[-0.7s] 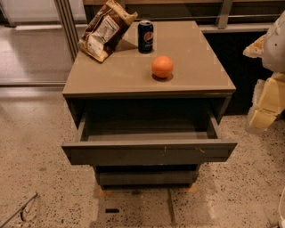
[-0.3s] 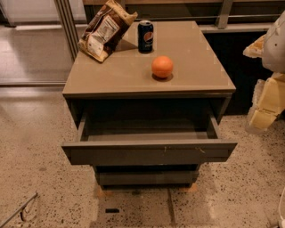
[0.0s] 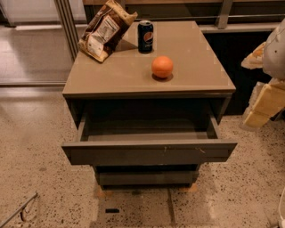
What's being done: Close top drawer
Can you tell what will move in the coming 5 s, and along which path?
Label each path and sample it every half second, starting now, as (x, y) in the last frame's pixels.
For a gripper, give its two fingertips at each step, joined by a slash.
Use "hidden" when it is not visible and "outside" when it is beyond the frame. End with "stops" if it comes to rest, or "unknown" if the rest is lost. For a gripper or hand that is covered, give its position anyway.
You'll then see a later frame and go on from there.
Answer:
robot gripper with yellow fingers: (242, 65)/(243, 127) (228, 101)/(229, 125) (219, 125)/(219, 134) (211, 143)/(211, 149) (205, 157)/(206, 162) (202, 166)/(203, 171) (199, 166)/(200, 170) (195, 163)/(196, 168) (190, 157)/(190, 162) (186, 152)/(186, 157) (187, 145)/(187, 150)

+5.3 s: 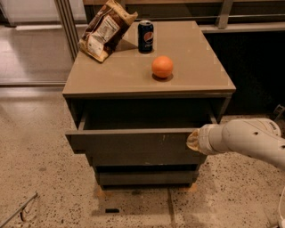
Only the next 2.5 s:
gray top drawer: (149, 127) (149, 124) (148, 120) (148, 118) stops
robot gripper with yellow fingers: (187, 140)/(187, 144) (186, 135)/(186, 139) (185, 129)/(185, 133) (185, 125)/(184, 129) (186, 123)/(186, 127) (187, 122)/(187, 126)

